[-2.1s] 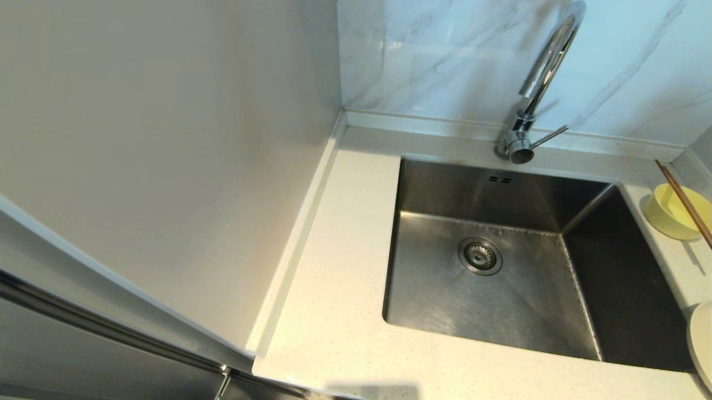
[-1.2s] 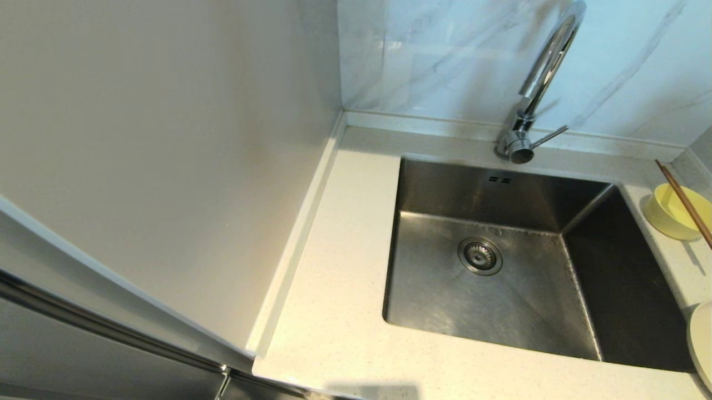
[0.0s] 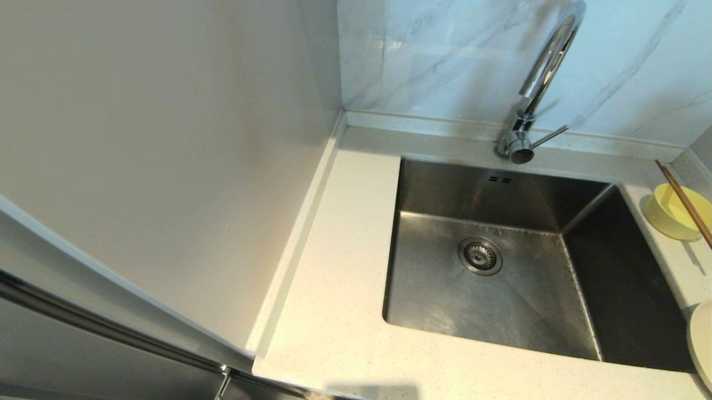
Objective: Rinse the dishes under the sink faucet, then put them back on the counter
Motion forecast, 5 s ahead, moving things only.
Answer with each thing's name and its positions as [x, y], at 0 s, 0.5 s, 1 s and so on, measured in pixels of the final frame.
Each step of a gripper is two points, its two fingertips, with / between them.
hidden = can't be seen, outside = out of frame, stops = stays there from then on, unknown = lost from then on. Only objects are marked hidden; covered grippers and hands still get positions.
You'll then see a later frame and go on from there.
robot's right gripper: outside outside outside outside outside outside outside outside outside [688, 124]/[689, 125] [620, 108]/[621, 108]

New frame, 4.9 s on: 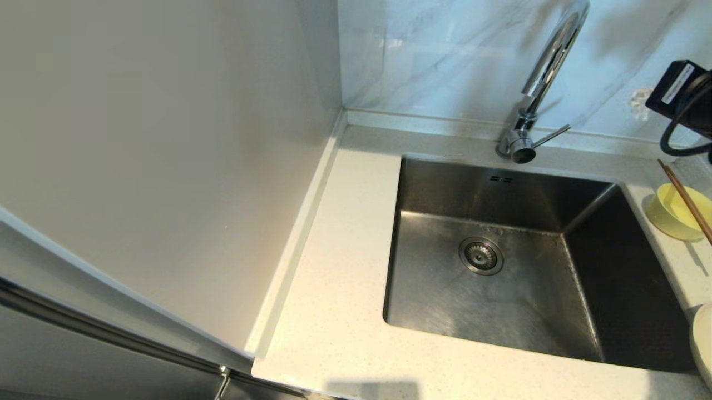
robot's right gripper: [636, 102]/[638, 103] [592, 106]/[593, 106] [570, 115]/[571, 116] [564, 124]/[565, 125] [565, 138]/[566, 138] [580, 128]/[581, 128] [666, 94]/[668, 94] outside outside outside [685, 341]/outside

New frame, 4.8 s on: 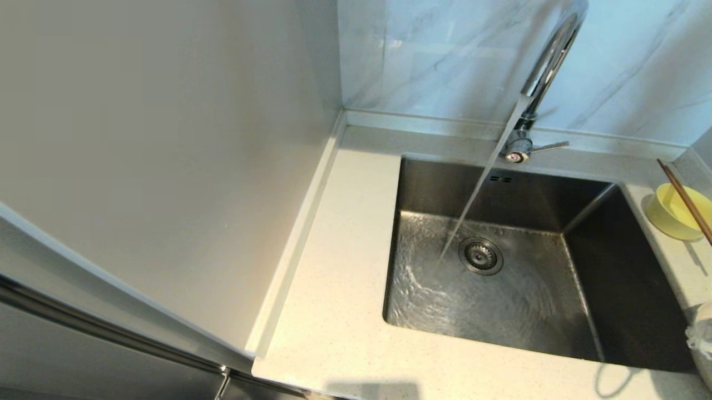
white plate: [703, 342] [703, 342] [703, 342] [703, 342] [703, 337] [701, 332] [688, 326] [628, 296] [561, 263] [506, 233] [497, 211]
robot's right gripper: [698, 339]/outside [671, 335]/outside [660, 324]/outside [675, 330]/outside [678, 330]/[680, 330] [679, 336]/[681, 337] [657, 322]/[659, 322] [599, 316]/[600, 315] [541, 273]/[542, 272] [480, 245]/[481, 245] [463, 218]/[464, 217]

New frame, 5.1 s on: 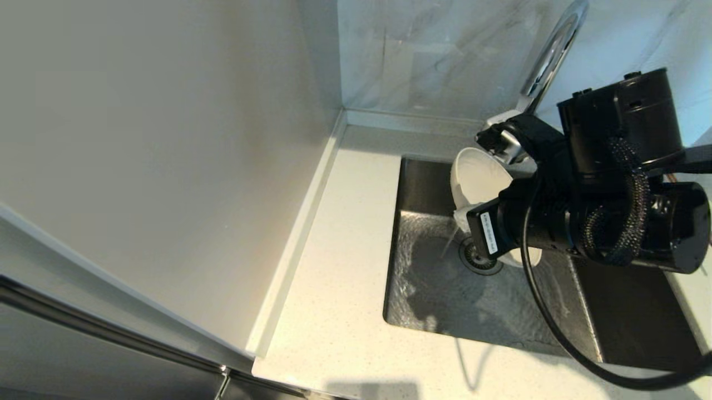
white plate: [496, 208] [515, 198] [525, 199] [523, 201] [536, 217] [594, 212] [623, 225] [637, 195] [652, 166] [666, 180] [687, 196]
robot's right gripper: [462, 215]/[464, 214] [478, 198]/[479, 198] [503, 183]/[504, 183] [494, 185]/[495, 185] [498, 206]/[500, 206] [587, 163]/[588, 164] outside [619, 202]/[619, 203] outside [639, 203]/[639, 205] outside

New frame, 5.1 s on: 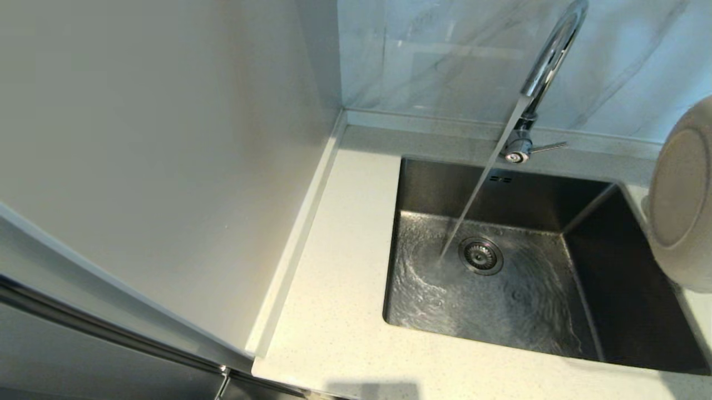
white plate: [690, 198] hidden hidden hidden hidden [710, 311] [710, 342] [707, 348] stops
robot's right gripper: outside outside outside outside outside outside outside [699, 371]/outside [694, 345]/outside [707, 295]/outside [709, 227]/outside

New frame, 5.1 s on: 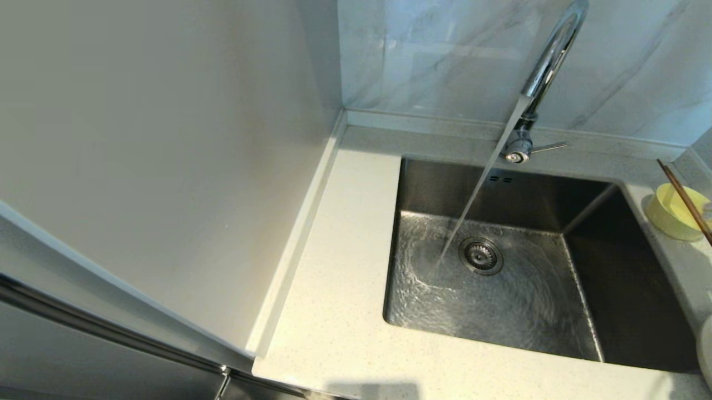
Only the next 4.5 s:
robot's right gripper: [708, 216]/outside outside outside [697, 202]/outside [687, 209]/outside [654, 210]/outside [671, 222]/outside [681, 240]/outside [690, 252]/outside [682, 251]/outside

